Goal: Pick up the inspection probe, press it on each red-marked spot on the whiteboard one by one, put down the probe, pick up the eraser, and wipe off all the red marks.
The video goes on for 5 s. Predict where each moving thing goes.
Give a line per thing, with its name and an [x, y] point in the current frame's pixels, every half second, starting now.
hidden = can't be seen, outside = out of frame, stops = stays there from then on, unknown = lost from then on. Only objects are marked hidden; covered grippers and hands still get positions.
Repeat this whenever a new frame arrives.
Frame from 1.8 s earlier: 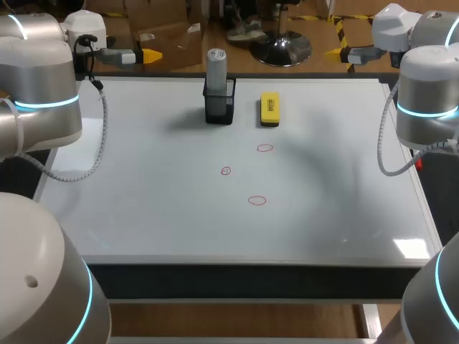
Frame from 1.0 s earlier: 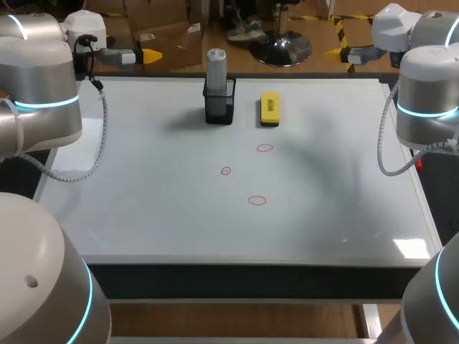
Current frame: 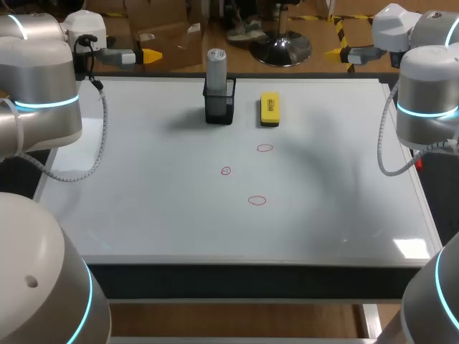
robot's left gripper: [135, 46] [135, 46] [135, 46] [135, 46] [149, 50] [164, 53] [181, 59] [197, 64] [211, 66] [223, 67] [225, 68]

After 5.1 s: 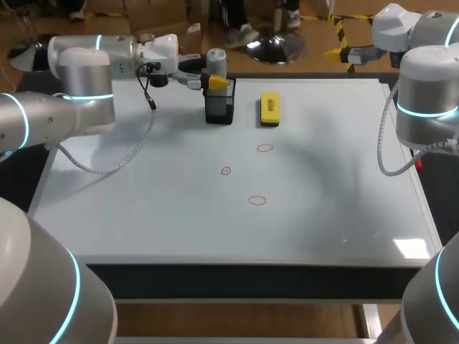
gray cylindrical inspection probe: [217, 83] [216, 84] [218, 71] [217, 57] [202, 44] [166, 42] [143, 56] [137, 60] stops
robot's left gripper: [224, 69] [221, 67] [228, 57] [225, 39] [208, 23] [171, 22] [147, 36] [139, 44] stops
robot's right gripper: [348, 39] [348, 39] [348, 39] [348, 39] [348, 39] [348, 39] [348, 39] [348, 39] [348, 39] [335, 48] [320, 53]

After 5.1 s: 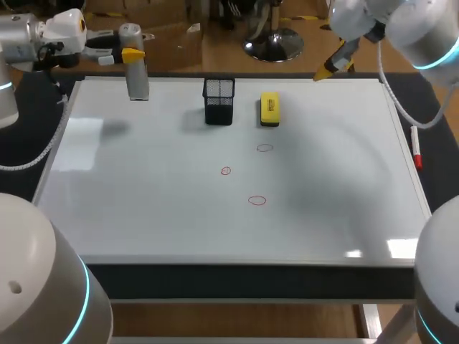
yellow whiteboard eraser: [270, 109] [270, 109] [270, 109] [270, 109] [270, 109] [270, 109] [270, 109] [270, 109] [270, 109] [270, 109] [282, 103]
robot's right gripper: [319, 54] [307, 57] [307, 60] [306, 60] [297, 65] [285, 87] [282, 95] [277, 104] [276, 107] [276, 109] [281, 104]

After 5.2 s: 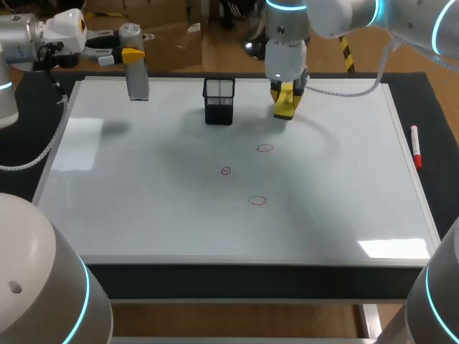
gray cylindrical inspection probe: [135, 62] [135, 62] [135, 62] [135, 62] [134, 64] [134, 65] [141, 79] [159, 103] [188, 122] [206, 131] [216, 138]
yellow whiteboard eraser: [286, 101] [313, 111] [340, 128] [355, 136] stops
robot's left gripper: [139, 43] [139, 43] [139, 43] [139, 43] [139, 43] [138, 44] [143, 60] [164, 84] [195, 104] [211, 112] [223, 121]
robot's right gripper: [287, 101] [310, 110] [340, 125] [356, 136] stops

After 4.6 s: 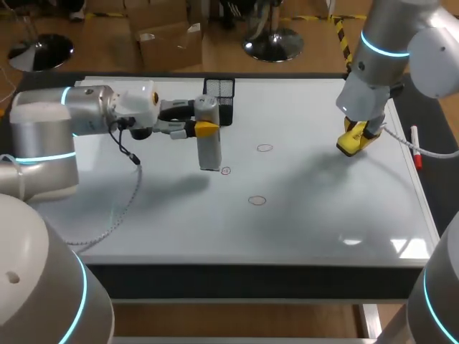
gray cylindrical inspection probe: [209, 133] [218, 140] [222, 140] [224, 140] [226, 141] [226, 141] [213, 139] [200, 137] [165, 144] [133, 152] [119, 157]
robot's left gripper: [214, 114] [224, 122] [228, 124] [231, 123] [232, 125] [232, 125] [229, 123] [205, 119] [169, 125] [131, 133] [120, 137]

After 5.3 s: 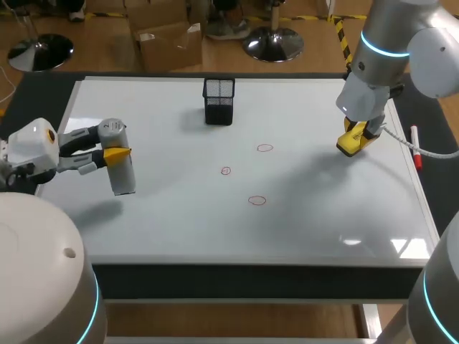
yellow whiteboard eraser: [358, 138] [331, 138] [291, 144] [247, 151] [225, 159] [215, 165] [219, 166] [225, 165] [232, 164] [250, 156] [287, 149]
robot's right gripper: [357, 137] [339, 138] [288, 138] [247, 148] [225, 159] [217, 165] [213, 166] [219, 166] [232, 165] [248, 155] [285, 146]

